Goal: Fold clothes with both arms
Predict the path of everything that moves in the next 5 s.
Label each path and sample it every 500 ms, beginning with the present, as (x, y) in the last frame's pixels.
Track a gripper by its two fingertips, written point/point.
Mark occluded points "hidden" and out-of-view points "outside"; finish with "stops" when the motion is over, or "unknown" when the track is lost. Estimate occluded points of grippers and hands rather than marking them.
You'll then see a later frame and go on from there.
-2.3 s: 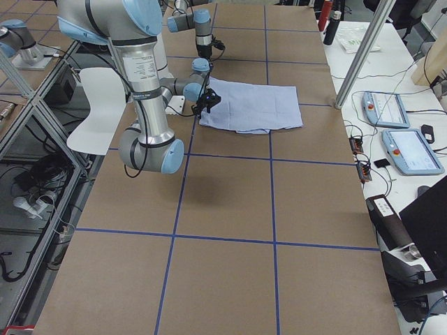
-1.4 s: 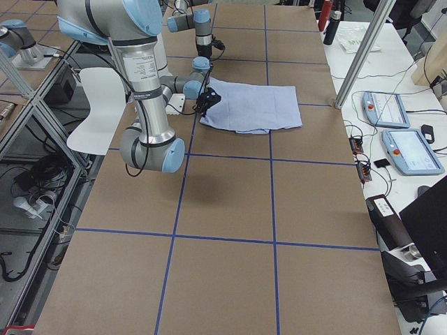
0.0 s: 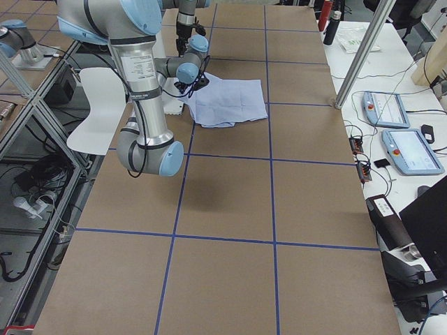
light blue shirt: (224, 100) (225, 99) (226, 98) (227, 96) (228, 96) (229, 96) (231, 96) stops
robot's left gripper: (180, 61)/(180, 61) (174, 53)/(175, 53) (189, 49)/(189, 49) (206, 45)/(206, 45) (215, 47)/(215, 47) (220, 55)/(220, 55) (231, 61)/(232, 61) (240, 63)/(240, 64) (239, 64)/(245, 67) (242, 55)/(253, 60) (251, 42)/(258, 47)
robot's right gripper: (182, 92)/(181, 93) (178, 85)/(178, 85) (189, 79)/(188, 79) (211, 75)/(211, 75) (231, 78)/(230, 78) (240, 80)/(240, 80) (245, 87)/(244, 87) (247, 92)/(246, 93) (253, 90)/(247, 95) (261, 84)/(252, 94) (274, 92)/(269, 104)

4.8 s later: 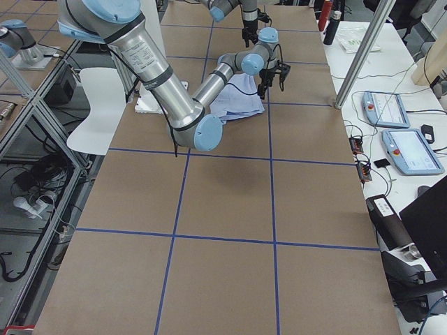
robot's left gripper: (248, 48)/(257, 53) (259, 24)/(263, 31) (266, 2)/(266, 10) outside outside outside outside stops
robot's right gripper: (270, 88)/(263, 99) (283, 108)/(283, 121) (287, 139)/(292, 155) (274, 174)/(282, 193) (262, 198)/(267, 220) (258, 206)/(260, 231) (256, 206)/(258, 231) (254, 206)/(256, 230) (249, 207)/(249, 230) (244, 213)/(244, 237) (244, 212)/(244, 236)

